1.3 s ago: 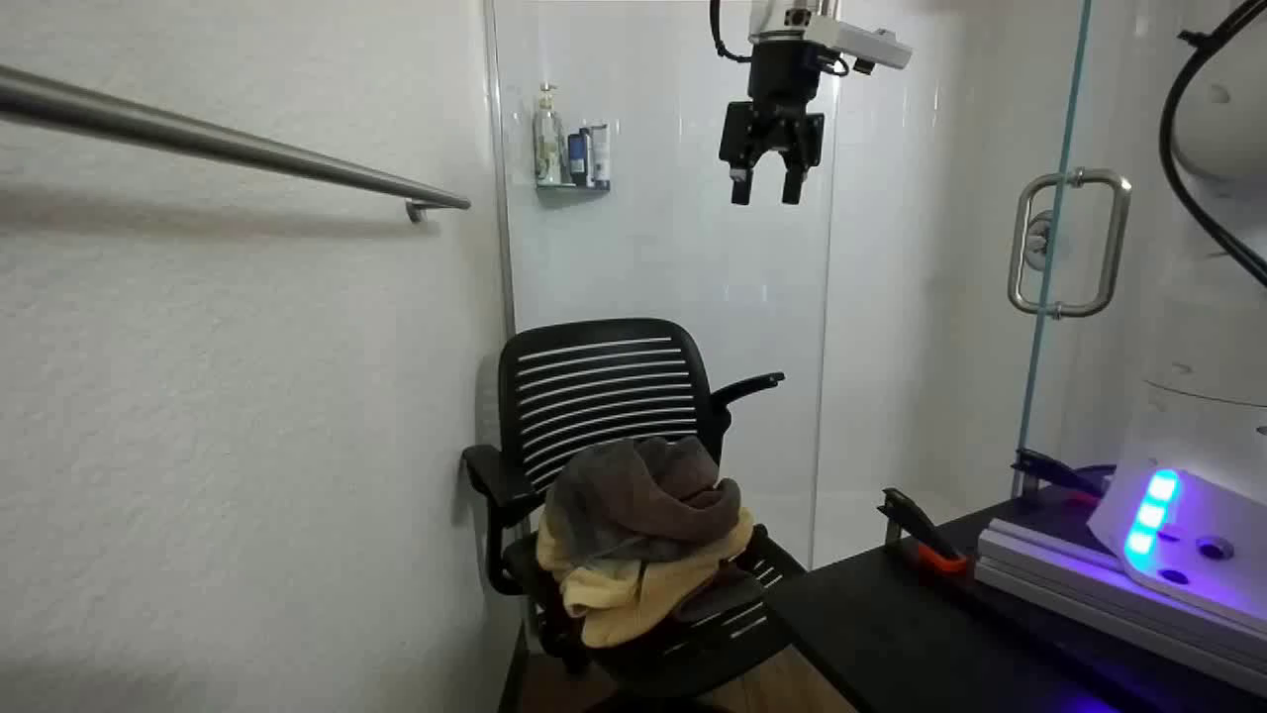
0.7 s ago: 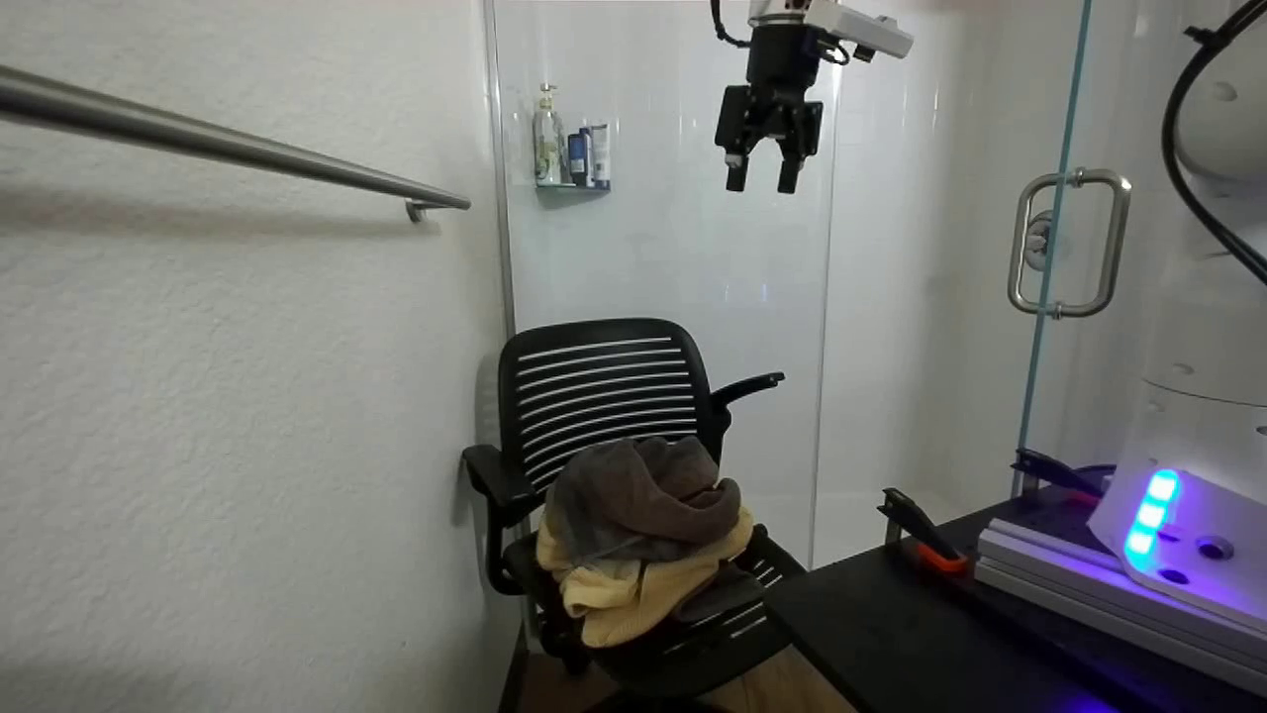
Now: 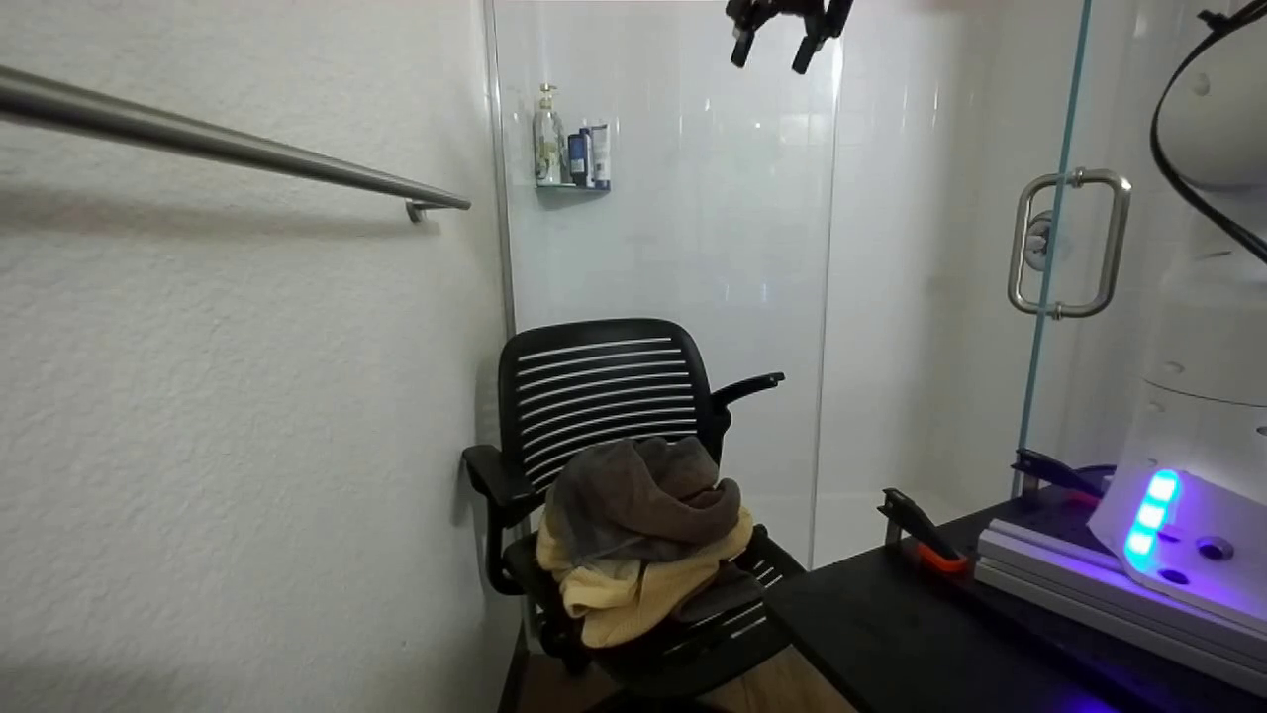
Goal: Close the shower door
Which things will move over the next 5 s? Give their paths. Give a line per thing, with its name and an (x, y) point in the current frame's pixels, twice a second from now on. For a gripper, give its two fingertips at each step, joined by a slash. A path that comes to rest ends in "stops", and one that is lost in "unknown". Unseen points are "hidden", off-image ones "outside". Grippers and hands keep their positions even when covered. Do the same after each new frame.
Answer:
gripper: (794, 68)/(740, 62) outside outside outside outside outside outside outside outside outside outside

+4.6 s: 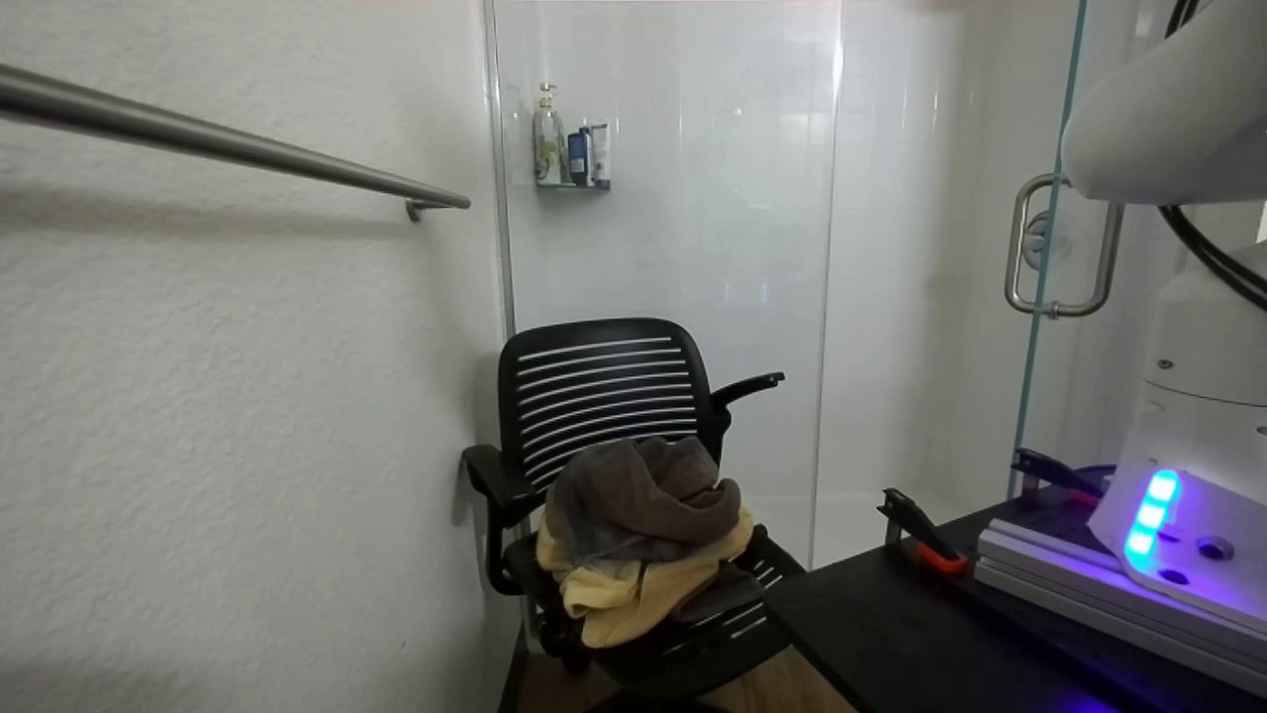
glass shower door: (1111, 267) (1099, 267) (1076, 267) (1064, 267) (1055, 267) (1047, 267) (1037, 267) (1027, 267) (1019, 267) (1011, 267) (1003, 267)
gripper: outside outside outside outside outside outside outside (967, 16)/(930, 2) (971, 17)/(934, 6) (956, 44)/(922, 28) (909, 74)/(879, 59)

